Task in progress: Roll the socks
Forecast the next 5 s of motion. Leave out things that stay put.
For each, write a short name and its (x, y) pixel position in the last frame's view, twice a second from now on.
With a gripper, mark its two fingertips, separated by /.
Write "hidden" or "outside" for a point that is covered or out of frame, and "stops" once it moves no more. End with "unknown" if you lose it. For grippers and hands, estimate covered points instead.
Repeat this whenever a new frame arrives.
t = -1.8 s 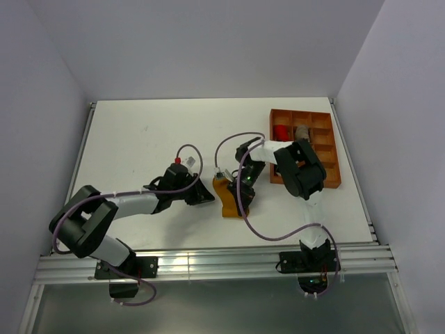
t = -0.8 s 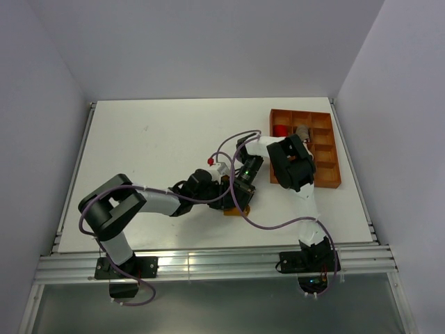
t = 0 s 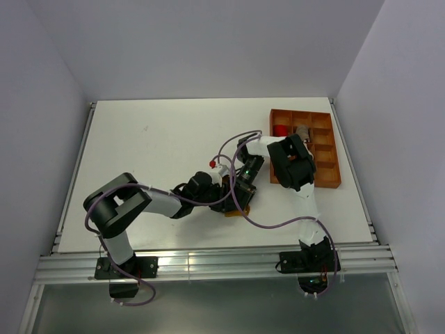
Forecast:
mustard yellow socks: (233, 199) (235, 200) (232, 202) (224, 210) (222, 210) (222, 210) (220, 209) (217, 207) (215, 207) (218, 207) (223, 207)
robot's left gripper: (234, 206)/(239, 208) (238, 207)/(238, 207) (234, 210)/(234, 210) (225, 217)/(225, 217) (224, 219)/(224, 219) (224, 219)/(224, 219) (224, 219)/(224, 219) (218, 208)/(219, 208) (209, 197)/(210, 197) (208, 197)/(208, 197) (218, 195)/(218, 195)
robot's right gripper: (241, 211)/(242, 211) (241, 210)/(243, 208) (250, 192)/(254, 186) (248, 203)/(249, 190) (236, 234)/(232, 218) (230, 234)/(226, 221) (227, 223)/(226, 219) (224, 217)/(223, 214) (226, 221)/(225, 217) (228, 222)/(226, 218) (230, 227)/(228, 224)

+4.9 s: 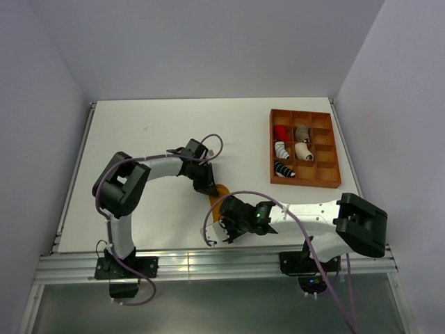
robot's left gripper: (217, 195)/(217, 195) (220, 196)/(220, 196) (220, 195)/(224, 194) (216, 185)/(223, 183) (205, 170)/(205, 170) (187, 179)/(187, 179) (207, 192)/(211, 192) (220, 201)/(226, 204) (221, 207)/(230, 211) (225, 212)/(233, 216) (231, 215)/(231, 215)
robot's right gripper: (230, 227)/(229, 223) (231, 224)/(230, 221) (231, 223)/(231, 221) (231, 223)/(231, 220) (231, 223)/(231, 220) (231, 222)/(231, 220) (233, 218)/(234, 217) (234, 218)/(234, 217) stops

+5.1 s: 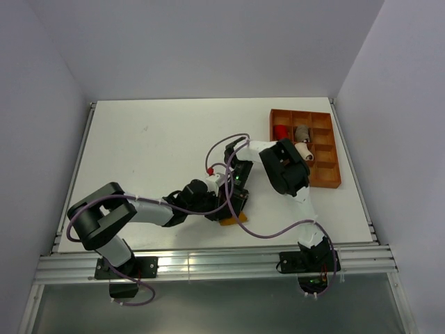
mustard yellow socks: (230, 208) (231, 209) (231, 209) (232, 209) (232, 209) (232, 205) (238, 203) (237, 201) (235, 200) stops
robot's right gripper: (235, 217)/(237, 216) (235, 193)/(239, 190) (227, 197)/(230, 194) (227, 203)/(230, 200) (232, 204)/(232, 204) (239, 198)/(239, 198) (239, 195)/(239, 195) (240, 192)/(240, 192) (239, 191)/(239, 191) (241, 179)/(246, 175) (252, 198)/(255, 184)

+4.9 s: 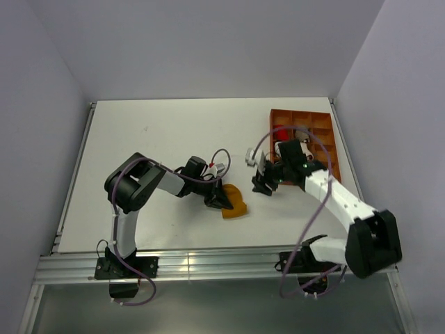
mustard yellow socks: (233, 202) (232, 202) (232, 202) (231, 202) (228, 201) (225, 200) (223, 200) (225, 201) (225, 204) stops
robot's left gripper: (231, 211)/(231, 211) (230, 212)/(230, 212) (230, 213)/(230, 213) (230, 213)/(230, 213) (225, 208)/(225, 208) (220, 202)/(223, 201) (216, 196)/(219, 195) (211, 178)/(212, 178) (175, 136)/(176, 136) (192, 165)/(194, 165) (217, 201)/(222, 203)
robot's right gripper: (253, 190)/(256, 178) (244, 218)/(242, 201) (239, 223)/(235, 209) (235, 217)/(233, 208) (231, 213)/(229, 208) (231, 212)/(229, 207) (233, 211)/(231, 206) (237, 214)/(235, 210) (234, 215)/(232, 211) stops

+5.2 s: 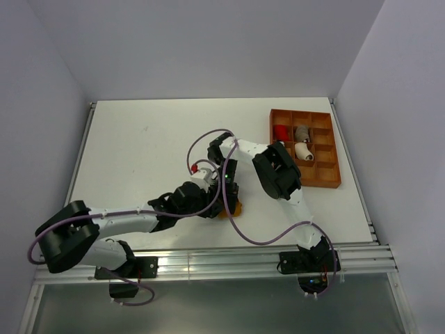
robot's left gripper: (216, 205)/(223, 207) (218, 204)/(226, 207) (225, 207)/(227, 207) (227, 207)/(227, 207) (230, 205)/(230, 205) (227, 205)/(227, 205) (225, 204)/(225, 204) (227, 204)/(227, 204) (227, 205)/(227, 205) (227, 204)/(227, 204) (217, 198)/(220, 197)
robot's right gripper: (232, 213)/(232, 211) (232, 213)/(233, 211) (234, 213)/(235, 211) (234, 213)/(237, 208) (236, 200)/(240, 193) (244, 188)/(248, 181) (255, 192)/(259, 177) (241, 212)/(239, 192) (238, 217)/(233, 199) (236, 207)/(234, 201) (235, 202)/(234, 198)

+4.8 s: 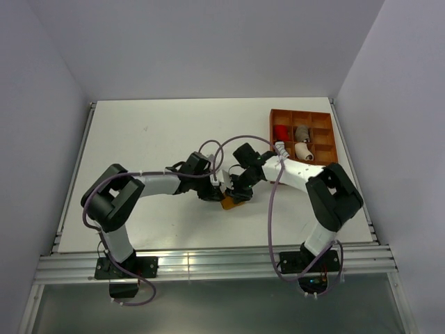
mustard yellow socks: (232, 199) (233, 198) (234, 198) (235, 198) (236, 199) (238, 199) (242, 199) (246, 198) (247, 197) stops
robot's left gripper: (222, 199)/(224, 199) (211, 192)/(217, 190) (217, 191)/(225, 191) (218, 198)/(225, 198) (223, 197)/(231, 198) (229, 197)/(232, 198) (235, 197)/(235, 197) (237, 197)/(237, 197) stops
robot's right gripper: (235, 202)/(234, 198) (235, 201)/(234, 198) (236, 201)/(236, 198) (236, 200)/(236, 198) (236, 200)/(236, 198) (238, 201)/(238, 199) (241, 203)/(242, 199) (243, 201)/(246, 194) (250, 193)/(252, 185) (262, 189)/(266, 178) (264, 190)/(268, 178)

